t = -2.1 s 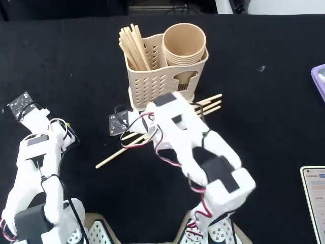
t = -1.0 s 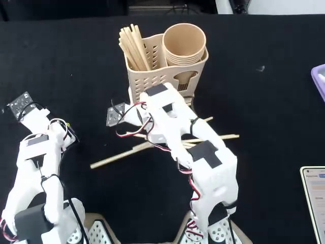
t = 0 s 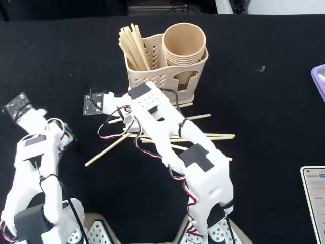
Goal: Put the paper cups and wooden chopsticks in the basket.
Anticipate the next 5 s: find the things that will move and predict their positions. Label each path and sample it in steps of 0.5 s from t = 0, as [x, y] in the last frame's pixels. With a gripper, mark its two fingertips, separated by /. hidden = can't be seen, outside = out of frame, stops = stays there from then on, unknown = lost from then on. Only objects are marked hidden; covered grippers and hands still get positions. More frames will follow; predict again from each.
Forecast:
wooden chopstick: [122, 139] [125, 144] [127, 152] [129, 161] stops
wooden chopstick: [186, 149] [186, 150] [186, 152] [185, 154] [185, 154] [184, 159] [182, 166] [180, 173] [184, 179] [186, 176] [186, 176]
wooden chopstick: [167, 123] [168, 129] [170, 140] [170, 142] [170, 141] [170, 142] [162, 141] [152, 141] [149, 147] stops
wooden chopstick: [168, 137] [170, 136] [172, 135] [173, 134] [173, 134] [173, 142] [172, 147] [170, 149] [171, 153] [174, 154] [174, 151]
wooden chopstick: [188, 139] [188, 140] [188, 141] [188, 142] [192, 142] [192, 148] [191, 157] [192, 164] [191, 162] [193, 159] [192, 157]
wooden chopstick: [150, 113] [153, 120] [159, 135] [162, 139] [164, 140] [164, 140] [159, 139] [149, 140] [149, 147] [156, 144] [156, 143]
left gripper: [60, 131]/[66, 127] [51, 135]/[56, 131] stops
right gripper: [138, 136]/[140, 109] [139, 139]/[140, 117] [143, 145]/[144, 130] [150, 149]/[152, 132] [162, 148]/[164, 132] [169, 148]/[171, 136] [165, 147]/[168, 138] [158, 148]/[161, 139] [155, 154]/[158, 144] [164, 153]/[167, 142] [164, 153]/[167, 142]

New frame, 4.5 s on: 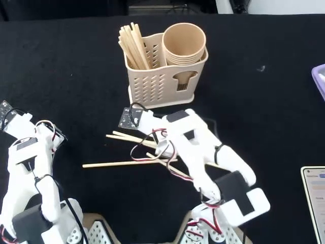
wooden chopstick: [151, 143] [151, 146] [151, 148] [158, 146] [168, 142] [175, 140] [170, 134] [159, 128] [139, 134] [134, 137] [135, 137]
wooden chopstick: [174, 154] [174, 151] [175, 149] [175, 148] [172, 142] [168, 139] stops
wooden chopstick: [193, 159] [192, 157] [192, 155] [193, 155] [193, 152] stops
wooden chopstick: [156, 144] [156, 143] [157, 143] [162, 142] [165, 136] [161, 131] [145, 118] [117, 98] [96, 75] [115, 42] [132, 22]
right gripper: [164, 153]/[167, 142] [164, 153]/[167, 142] [165, 153]/[168, 141] [171, 150]/[174, 141] [176, 146]/[179, 139] [173, 140]/[176, 135] [159, 128]/[162, 123] [136, 111]/[139, 107] [114, 91]/[118, 86] [115, 43]/[123, 39] [123, 9]/[133, 7]

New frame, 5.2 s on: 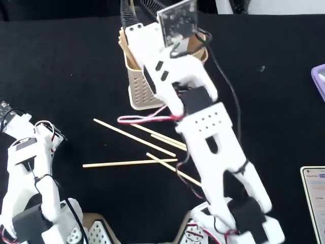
wooden chopstick: [186, 176] [186, 176] [186, 176] [186, 176] [186, 176] [186, 176] [186, 176] [186, 176] [179, 146] [170, 151] [171, 153]
wooden chopstick: [168, 138] [168, 138] [168, 138] [168, 138] [168, 138] [168, 138] [168, 138] [168, 138] [163, 122] stops
wooden chopstick: [194, 152] [194, 152] [194, 152] [194, 152] [194, 152] [194, 152] [194, 152] [194, 152] [193, 127] stops
wooden chopstick: [135, 18] [141, 32] [151, 55] stops
left gripper: [49, 136]/[54, 132] [48, 135]/[53, 131] [49, 132]/[55, 127] [69, 126]/[75, 124] [136, 147]/[140, 161] [156, 144]/[160, 168] [157, 142]/[162, 171] [158, 141]/[165, 168] [152, 145]/[158, 163] [145, 154]/[149, 163] [146, 154]/[153, 165]
right gripper: [126, 0]/[136, 0] [136, 24]/[144, 23] [151, 37]/[171, 33] [212, 89]/[233, 86] [227, 141]/[238, 138] [225, 144]/[237, 142] [225, 144]/[237, 142] [225, 144]/[236, 142] stops

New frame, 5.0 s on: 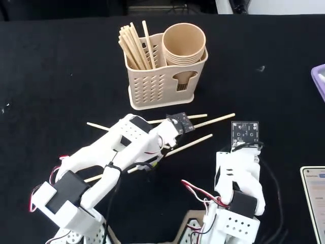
wooden chopstick: [126, 167] [128, 166] [130, 159] [143, 116] [160, 64] [129, 23] [133, 13] [138, 28] [139, 53] [137, 71] [136, 72]
wooden chopstick: [171, 153] [170, 152] [168, 148] [169, 103] [171, 48] [129, 18] [133, 8] [138, 20] [142, 33] [144, 57] [144, 58]
left gripper: [146, 154]/[153, 165] [152, 157]/[155, 164] [151, 152]/[155, 157] [149, 119]/[154, 124] [147, 80]/[152, 83] [123, 10]/[136, 11] [127, 0]/[140, 0] [134, 18]/[144, 18] [138, 35]/[147, 36] [138, 34]/[153, 35] [60, 47]/[78, 42]
right gripper: [223, 145]/[234, 143] [223, 145]/[234, 143] [224, 145]/[235, 143] [232, 144]/[243, 142] [243, 141]/[253, 142] [236, 140]/[246, 140] stops

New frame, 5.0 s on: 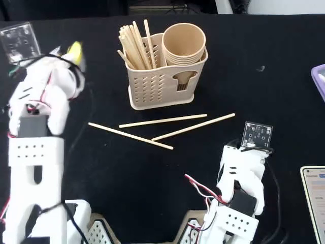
beige plastic basket: [166, 72] [166, 72] [166, 72] [167, 72] [173, 78] stops
stack of paper cups: [183, 53] [183, 53] [184, 53] [185, 53] [191, 55] stops
bundle of wooden chopsticks: [140, 59] [140, 59] [141, 60] [143, 60] [152, 70] stops
wooden chopstick: [136, 72] [136, 72] [137, 73] [139, 73] [149, 80] stops
wooden chopstick: [144, 58] [144, 58] [145, 58] [146, 59] [154, 69] stops
wooden chopstick: [130, 136] [130, 136] [130, 137] [130, 139] [128, 147] [127, 150] stops
wooden chopstick: [152, 56] [152, 56] [153, 57] [154, 57] [160, 65] [162, 68] stops
left gripper: [60, 47]/[78, 42] [90, 96]/[104, 97] [104, 113]/[116, 115] [112, 123]/[125, 124] [118, 137]/[131, 137] [108, 124]/[126, 124] [126, 91]/[147, 97] [130, 72]/[151, 76] [130, 67]/[152, 73] [130, 107]/[149, 118] [132, 149]/[145, 164]

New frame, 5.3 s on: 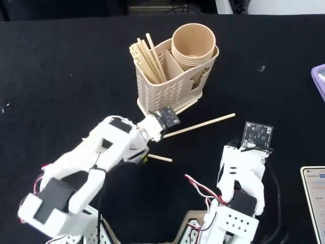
wooden chopstick: [127, 150] [128, 149] [128, 143] [128, 140] stops
left gripper: [132, 145]/[145, 161] [133, 140]/[146, 157] [130, 135]/[142, 149] [130, 134]/[139, 145] [130, 136]/[137, 144] [124, 136]/[131, 143] [114, 136]/[120, 141] [104, 133]/[111, 136] [57, 127]/[64, 123] [34, 133]/[40, 129] [19, 137]/[25, 132]
right gripper: [236, 140]/[246, 140] [236, 140]/[246, 140] [236, 140]/[246, 140] [236, 140]/[246, 140] [236, 140]/[246, 140] [235, 140]/[245, 140] [234, 140]/[244, 140] [233, 139]/[243, 139] [176, 137]/[185, 130] [145, 141]/[150, 131] [127, 143]/[129, 132]

